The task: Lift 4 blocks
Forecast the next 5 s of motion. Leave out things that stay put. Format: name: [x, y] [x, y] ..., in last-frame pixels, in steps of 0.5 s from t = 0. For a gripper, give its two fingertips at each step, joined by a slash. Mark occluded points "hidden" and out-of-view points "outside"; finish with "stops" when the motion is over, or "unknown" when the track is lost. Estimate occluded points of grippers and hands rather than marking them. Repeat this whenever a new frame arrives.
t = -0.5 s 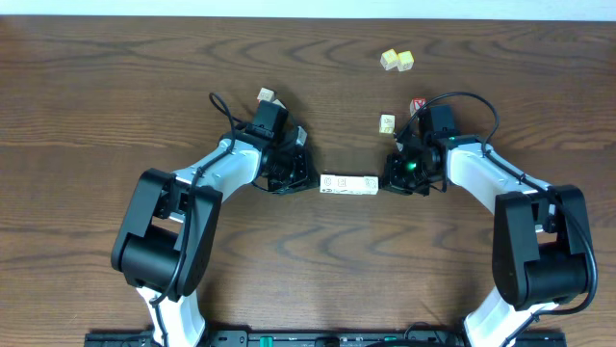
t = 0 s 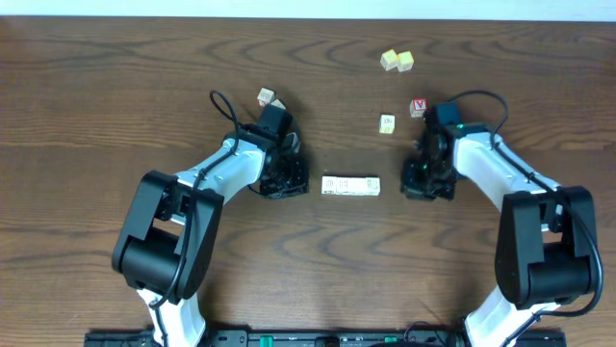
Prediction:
robot's left gripper: [302, 190]/[303, 190] [205, 153]/[240, 142] [200, 155]/[236, 143] [200, 155]/[236, 143] [200, 155]/[236, 143] [200, 155]/[236, 143] [200, 155]/[236, 143] [200, 155]/[236, 143] [195, 156]/[232, 146] [189, 163]/[228, 163] [174, 193]/[214, 197]
robot's right gripper: [411, 196]/[411, 196] [440, 183]/[482, 194] [442, 187]/[496, 206] [440, 179]/[494, 196] [459, 180]/[507, 195] [459, 192]/[506, 200] [441, 196]/[490, 197] stops

